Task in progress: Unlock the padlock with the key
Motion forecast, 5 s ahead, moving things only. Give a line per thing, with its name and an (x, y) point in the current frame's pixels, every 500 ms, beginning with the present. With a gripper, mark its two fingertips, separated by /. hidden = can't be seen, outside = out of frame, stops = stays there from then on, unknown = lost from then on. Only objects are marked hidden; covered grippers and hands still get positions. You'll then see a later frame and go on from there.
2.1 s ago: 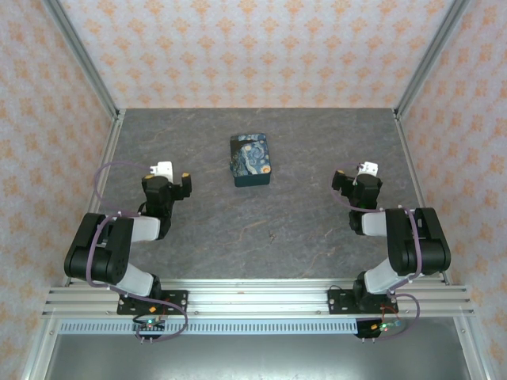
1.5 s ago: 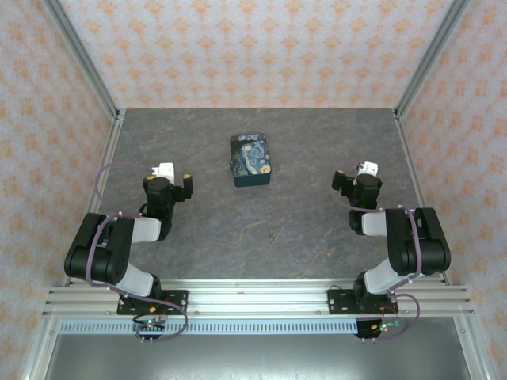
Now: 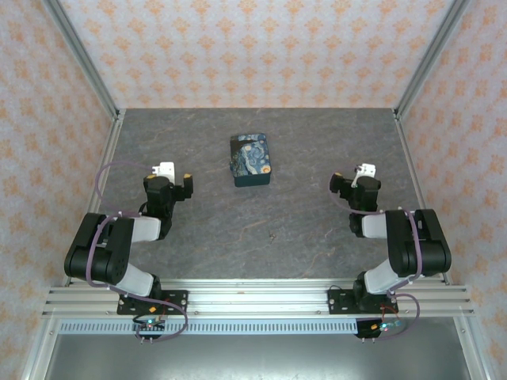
Starry Night tin box with padlock: (250, 160) (250, 160) (250, 160) (252, 161) (256, 167) (257, 169) (257, 168) (257, 171) stops
robot's left gripper: (157, 176)/(185, 176) (160, 145)/(188, 142) (207, 136)/(231, 133) (235, 137)/(256, 135) (236, 160)/(255, 156) (237, 143)/(257, 139) (247, 136)/(265, 131) (241, 151)/(259, 146) (232, 172)/(250, 164) (229, 176)/(248, 165) (205, 159)/(225, 146)
robot's right gripper: (339, 175)/(365, 180) (354, 143)/(376, 157) (308, 165)/(327, 179) (294, 186)/(313, 200) (271, 193)/(289, 208) (259, 181)/(276, 197) (254, 176)/(269, 193) (258, 168)/(273, 186) (266, 155)/(282, 174) (271, 157)/(290, 174) (280, 190)/(297, 196)

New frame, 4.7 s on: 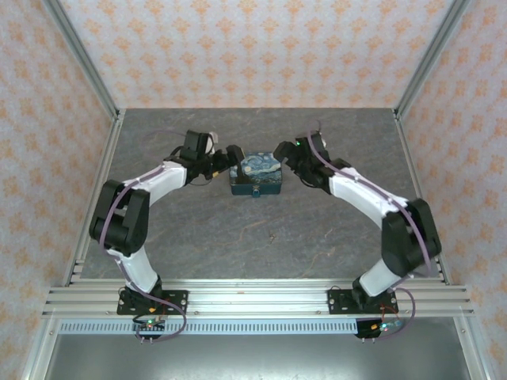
small metal key: (272, 237) (272, 237) (272, 237) (272, 237) (272, 237) (272, 237) hidden (269, 180) (268, 175) (267, 171) (268, 170)
robot's left gripper: (222, 168)/(241, 157) (200, 180)/(219, 165) (203, 189)/(219, 171) (202, 187)/(219, 170) (202, 187)/(219, 170) (202, 189)/(219, 171) (208, 188)/(224, 171) (241, 181)/(248, 168) (257, 177)/(260, 168) (264, 174)/(265, 167) (265, 171)/(266, 168)
robot's right gripper: (280, 153)/(301, 167) (270, 216)/(287, 218) (266, 233)/(280, 231) (264, 235)/(276, 233) (268, 236)/(277, 234) (272, 234)/(272, 234) (274, 219)/(274, 219) (277, 178)/(277, 178) (273, 171)/(273, 171) stops

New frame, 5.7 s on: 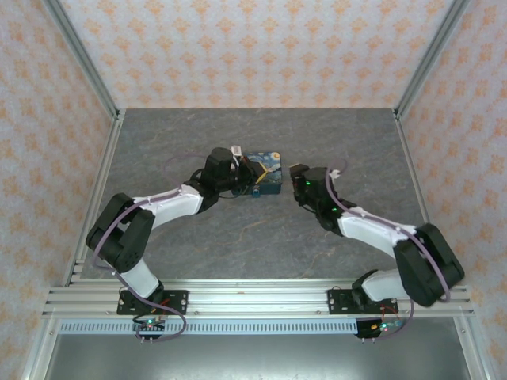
robot's left gripper: (266, 170)/(266, 170) (263, 168)/(263, 168) (265, 172)/(265, 172) (266, 171)/(266, 171) (267, 169)/(267, 169) (259, 166)/(266, 161) (252, 168)/(257, 154) (262, 178)/(266, 166) (267, 181)/(271, 171) (271, 178)/(273, 171) (272, 173)/(272, 173)
robot's right gripper: (292, 169)/(294, 179) (289, 164)/(294, 171) (273, 164)/(277, 169) (270, 164)/(273, 168) (270, 168)/(271, 170) (277, 172)/(277, 172) (276, 179)/(276, 179) (276, 175)/(276, 175) stops

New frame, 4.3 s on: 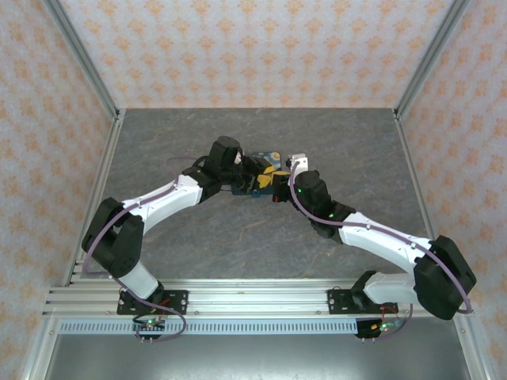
small metal key: (273, 173) (273, 173) (273, 171) (267, 157) (264, 155) (261, 155) (261, 157) (261, 157) (261, 159) (261, 166) (261, 170)
robot's left gripper: (270, 178)/(273, 170) (272, 177)/(273, 173) (272, 173)/(272, 173) (265, 158)/(265, 158) (259, 154)/(259, 154) (257, 151)/(257, 151) (258, 153)/(258, 153) (258, 153)/(258, 153) (250, 158)/(258, 150) (253, 164)/(258, 156) (255, 171)/(259, 163)
robot's right gripper: (275, 174)/(275, 174) (275, 174)/(275, 174) (277, 170)/(289, 170) (289, 162)/(295, 170) (281, 160)/(280, 172) (266, 158)/(263, 171) (263, 154)/(260, 164) (262, 158)/(262, 159) (265, 163)/(265, 163) (266, 169)/(266, 169) (266, 170)/(266, 170)

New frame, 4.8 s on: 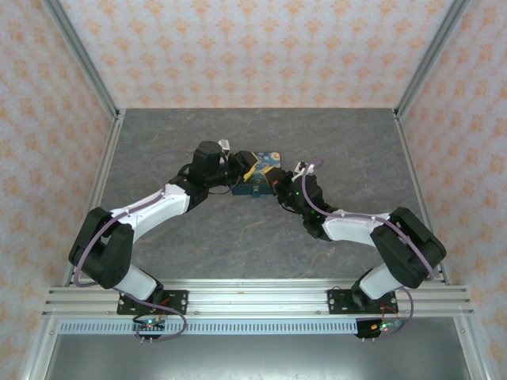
small metal key: (261, 170) (261, 171) (261, 171) (262, 168) (263, 163) stops
robot's left gripper: (254, 167)/(258, 160) (257, 173)/(260, 167) (259, 172)/(261, 169) (261, 169)/(261, 169) (262, 164)/(262, 164) (263, 160)/(263, 160) (264, 157)/(265, 157) stops
robot's right gripper: (266, 170)/(266, 170) (266, 169)/(266, 169) (266, 170)/(266, 170) (267, 171)/(267, 171) (290, 167)/(293, 177) (280, 165)/(284, 172) (269, 159)/(271, 165) (267, 158)/(268, 163) (265, 162)/(266, 166) stops

